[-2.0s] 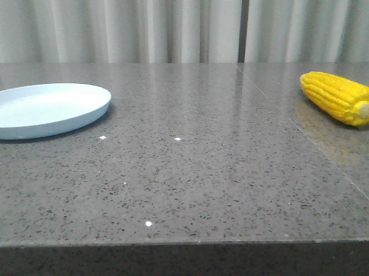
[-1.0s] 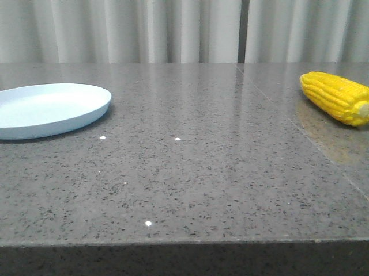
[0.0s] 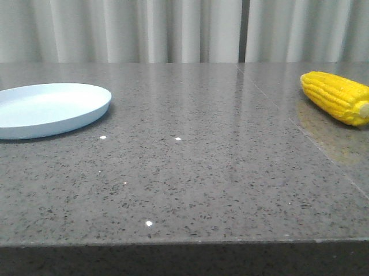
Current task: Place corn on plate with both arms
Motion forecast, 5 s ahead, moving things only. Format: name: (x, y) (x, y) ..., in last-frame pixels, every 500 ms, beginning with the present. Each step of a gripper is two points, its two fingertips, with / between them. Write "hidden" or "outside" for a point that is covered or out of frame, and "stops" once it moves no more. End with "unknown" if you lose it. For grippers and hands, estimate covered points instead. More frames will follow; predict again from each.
light blue plate: (37, 110) (37, 110) (37, 110) (37, 110) (37, 110) (37, 110) (40, 109) (101, 76) (165, 103) (178, 120) (178, 120)
robot's left gripper: outside outside outside outside outside outside outside (33, 54)/(34, 53) (112, 96)/(113, 95) (104, 99)/(122, 93) outside/(5, 19)

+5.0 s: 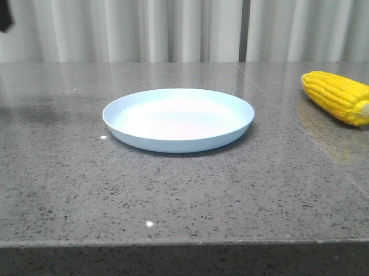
yellow corn cob: (338, 98) (338, 98) (338, 98) (338, 98) (338, 98) (339, 99) (341, 92) (317, 58) (226, 82) (187, 105) (183, 106)
robot's left gripper: outside/(5, 19) outside outside outside stops
robot's right gripper: outside outside outside outside outside (315, 76)/(358, 84) (323, 93)/(349, 98) (306, 44)/(337, 47) (188, 70)/(221, 75) (171, 101)/(202, 105) (166, 63)/(214, 71)

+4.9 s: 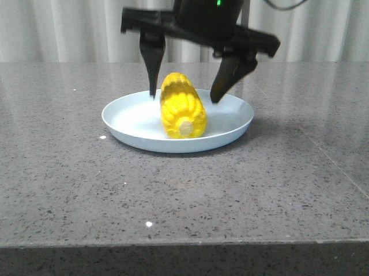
robot's right gripper: (164, 86)/(212, 93) (196, 3)/(220, 6) outside outside outside outside outside stops

